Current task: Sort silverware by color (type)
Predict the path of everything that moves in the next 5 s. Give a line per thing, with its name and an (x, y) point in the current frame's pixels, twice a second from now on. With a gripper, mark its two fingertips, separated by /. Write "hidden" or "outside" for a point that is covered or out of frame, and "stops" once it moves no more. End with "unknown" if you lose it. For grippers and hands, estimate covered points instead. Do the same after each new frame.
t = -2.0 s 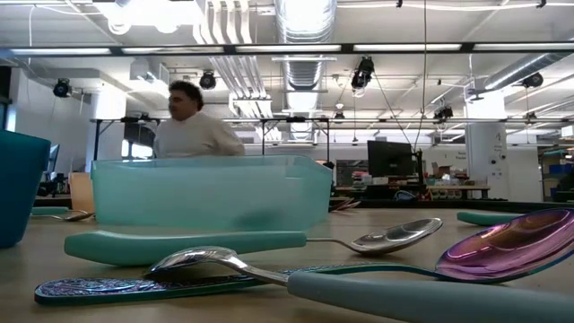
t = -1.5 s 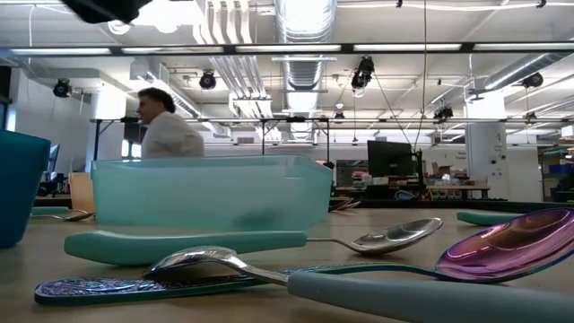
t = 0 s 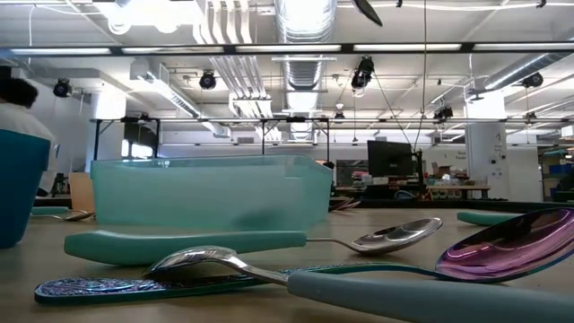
small gray-handled spoon: (361, 4) (357, 3) (353, 2) (311, 2) (228, 13) (202, 62) (190, 103) (179, 144) hidden hidden hidden
robot's left gripper: outside outside outside outside outside (204, 64)/(204, 64) (193, 101)/(193, 101) (174, 151)/(174, 151) (167, 163)/(169, 165) (239, 128)/(241, 125) (236, 113)/(236, 108)
robot's right gripper: outside outside outside outside outside outside (369, 66)/(374, 57) (376, 97)/(381, 86) (388, 93)/(391, 86) (435, 103)/(433, 108) (524, 150)/(515, 151)

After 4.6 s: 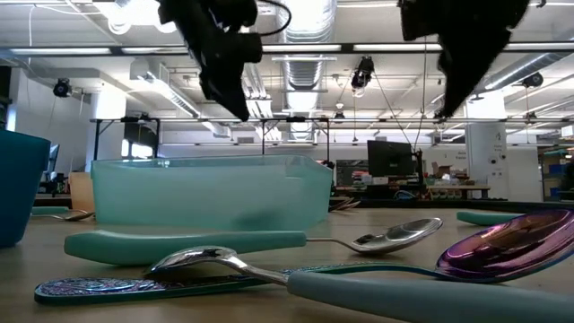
translucent mint green bin: (212, 193) (212, 193) (213, 193) (221, 193) (224, 193) (225, 193) (251, 193) (273, 193) stops
robot's left gripper: (244, 121)/(245, 117) (242, 114)/(242, 108) (286, 158)/(288, 154) (333, 156)/(338, 150) (327, 158)/(332, 152) (321, 164)/(327, 157) (363, 161)/(364, 160) (382, 157)/(382, 157) (384, 69)/(384, 69) (321, 41)/(321, 41) (254, 68)/(254, 68)
robot's right gripper: (454, 112)/(451, 117) (534, 155)/(525, 155) (563, 166)/(551, 164) (568, 166)/(554, 164) (566, 166)/(552, 164) (567, 170)/(551, 166) (568, 177)/(552, 172) (568, 178)/(552, 172) (572, 201)/(559, 194) outside outside

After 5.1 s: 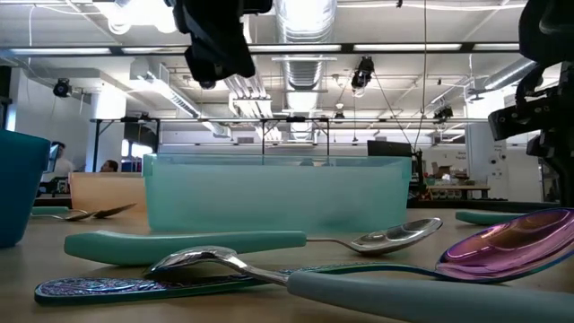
mint-handled spoon: (531, 218) (516, 194) (501, 170) (475, 131) (434, 69) (394, 8) (396, 5) (393, 5) (380, 13) (339, 42) (298, 71)
robot's left gripper: (249, 70)/(249, 70) (227, 89)/(227, 89) (225, 95)/(225, 95) (312, 41)/(312, 41) (318, 24)/(320, 22) outside outside outside outside outside (295, 31)/(298, 27)
robot's right gripper: outside outside outside (439, 109)/(438, 110) (380, 16)/(380, 17) (374, 2)/(374, 4) outside outside outside/(372, 0) outside/(384, 10) (430, 54)/(429, 60)

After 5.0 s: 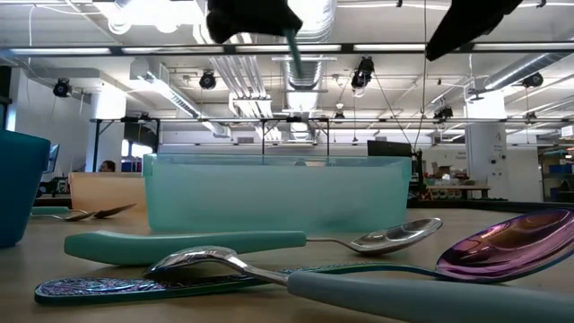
mint-handled spoon: (298, 71) (263, 106) (268, 102) (303, 118) (320, 146) (258, 210) (262, 212) (266, 213) stops
robot's left gripper: (295, 31)/(298, 27) (264, 85)/(266, 83) (272, 63)/(275, 60) (301, 83)/(305, 79) (326, 103)/(331, 99) (250, 147)/(259, 138) (256, 123)/(261, 114) (290, 77)/(296, 55) (305, 38)/(311, 6) (302, 54)/(308, 16) (323, 32)/outside
robot's right gripper: (430, 54)/(429, 60) (441, 66)/(441, 69) (450, 72)/(450, 72) (447, 72)/(446, 70) (456, 89)/(454, 84) (493, 101)/(486, 102) outside outside outside outside outside

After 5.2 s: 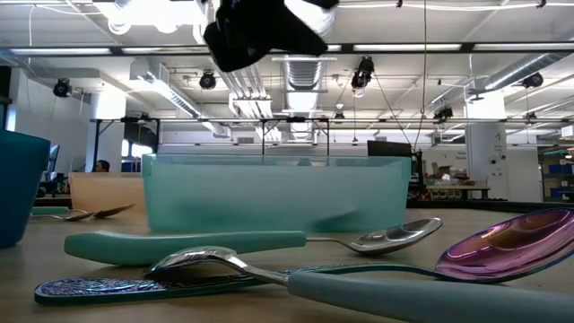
iridescent purple spoon: hidden hidden (439, 16) (435, 11) (430, 6) (430, 4) (431, 4) (432, 4) (434, 3) (413, 5) (358, 22)
robot's left gripper: (324, 44)/(333, 4) (346, 49)/(356, 21) (356, 21)/(373, 4) outside outside outside outside outside outside outside outside
robot's right gripper: outside outside (443, 28)/(443, 29) outside outside outside outside outside outside stops

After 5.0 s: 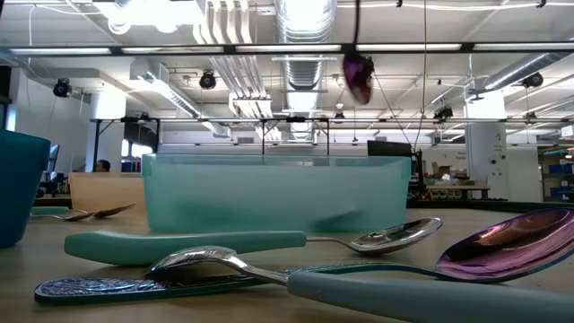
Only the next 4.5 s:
iridescent purple spoon: (358, 22) (235, 10) hidden hidden hidden hidden hidden hidden hidden hidden
robot's left gripper: outside outside outside outside outside outside (88, 77)/(80, 68) (148, 104)/(144, 103) (219, 109)/(217, 109) (236, 109)/(231, 104)
robot's right gripper: outside outside outside outside outside outside outside (392, 29)/(397, 30) (392, 65)/(396, 63) (414, 93)/(418, 92)

